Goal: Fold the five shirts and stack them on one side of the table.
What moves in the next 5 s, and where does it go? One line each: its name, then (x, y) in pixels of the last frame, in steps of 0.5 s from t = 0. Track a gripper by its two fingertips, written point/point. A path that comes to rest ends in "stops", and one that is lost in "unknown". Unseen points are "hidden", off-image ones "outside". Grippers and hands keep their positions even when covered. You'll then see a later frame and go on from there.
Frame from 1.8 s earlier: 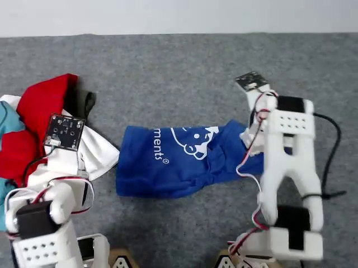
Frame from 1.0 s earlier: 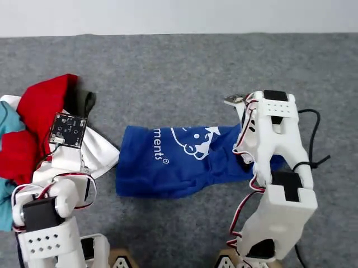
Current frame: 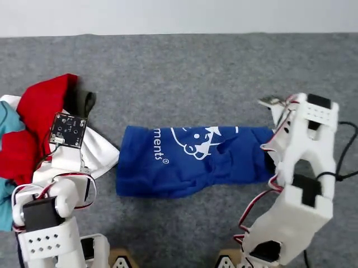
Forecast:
left gripper: (72, 178)/(82, 179) (72, 178)/(82, 179) (72, 178)/(82, 179) (72, 178)/(82, 179) (72, 178)/(82, 179) (72, 178)/(82, 179) (74, 175)/(84, 177) (87, 161)/(99, 163) (106, 146)/(122, 151) (112, 148)/(128, 155) (117, 146)/(134, 153)
right gripper: (272, 174)/(278, 173) (233, 162)/(238, 159) (220, 175)/(226, 172) (232, 165)/(237, 163) (228, 164)/(234, 162) (220, 167)/(225, 165) (219, 158)/(224, 155) (248, 142)/(253, 140) (274, 153)/(280, 153) (282, 165)/(288, 166) (287, 174)/(293, 175)

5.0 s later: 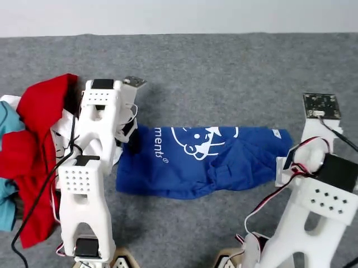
blue printed shirt: (200, 160) (201, 161) (201, 161) (177, 158) (173, 159) (189, 158) (205, 157) (213, 157) stops
left gripper: (117, 146)/(134, 153) (123, 148)/(137, 153) (130, 151)/(136, 154) (98, 141)/(105, 143) (114, 142)/(120, 144) (162, 137)/(168, 140) (211, 133)/(216, 137) (234, 133)/(239, 138) (222, 129)/(230, 136) (210, 131)/(222, 141) (198, 135)/(209, 144)
right gripper: (287, 174)/(293, 175) (287, 174)/(293, 175) (287, 174)/(293, 175) (287, 174)/(293, 175) (285, 176)/(291, 177) (307, 206)/(312, 208) (328, 235)/(333, 238) (336, 250)/(341, 253) (324, 235)/(330, 238) (318, 229)/(324, 232) (317, 228)/(322, 231)

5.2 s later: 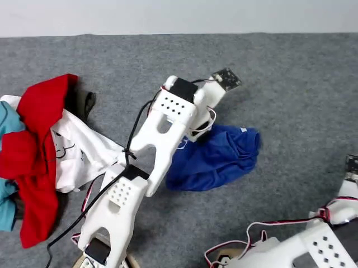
blue printed shirt: (213, 156) (214, 158) (215, 160) (216, 161) (216, 162) (216, 162) (216, 162) (216, 162) (216, 162) (217, 164) (217, 166)
left gripper: (193, 135)/(204, 144) (208, 154)/(215, 163) (222, 173)/(227, 183) (237, 193)/(238, 202) (203, 148)/(212, 160) (192, 135)/(202, 147) (197, 137)/(205, 148) (197, 142)/(204, 150) (198, 147)/(202, 152) (227, 179)/(229, 185) (241, 190)/(241, 200)

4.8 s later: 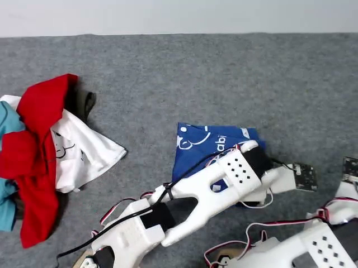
left gripper: (245, 198)/(245, 204) (234, 179)/(236, 193) (205, 147)/(211, 161) (144, 146)/(155, 154) (84, 145)/(98, 146) (60, 146)/(76, 146) stops
right gripper: (315, 229)/(321, 232) (315, 229)/(321, 232) (311, 226)/(317, 228) (286, 190)/(294, 191) (261, 153)/(271, 153) (246, 142)/(259, 141) (244, 143)/(251, 142) (245, 136)/(251, 135) (248, 124)/(257, 124) (251, 113)/(262, 112) (242, 131)/(253, 130)

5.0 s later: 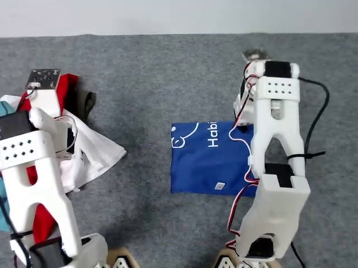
blue printed shirt: (215, 159) (215, 159) (223, 153) (232, 147) (238, 137) (244, 127) (244, 127) (244, 126) (244, 125) (243, 124) (280, 130)
right gripper: (242, 131)/(253, 130) (234, 152)/(244, 150) (244, 145)/(253, 143) (254, 138)/(261, 136) (262, 128)/(267, 125) (263, 116)/(268, 113) (260, 111)/(274, 113) (251, 114)/(262, 117) (243, 118)/(250, 121) (234, 122)/(239, 126) (279, 126)/(284, 130)

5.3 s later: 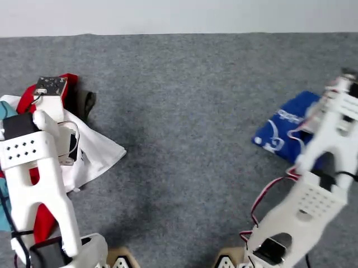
blue printed shirt: (303, 134) (330, 156) (352, 175) stops
left gripper: (62, 154)/(77, 155) (65, 156)/(80, 157) (67, 159)/(82, 161) (68, 165)/(83, 167) (68, 170)/(83, 172) (68, 170)/(83, 172) (68, 170)/(83, 172) (68, 170)/(83, 172) (53, 172)/(68, 174) (39, 173)/(53, 176) (27, 174)/(41, 178)
right gripper: (306, 128)/(310, 132) (333, 156)/(337, 161) (350, 177)/(354, 183) (331, 173)/(336, 180) (316, 169)/(322, 179) outside outside outside outside outside (298, 206)/(304, 208)

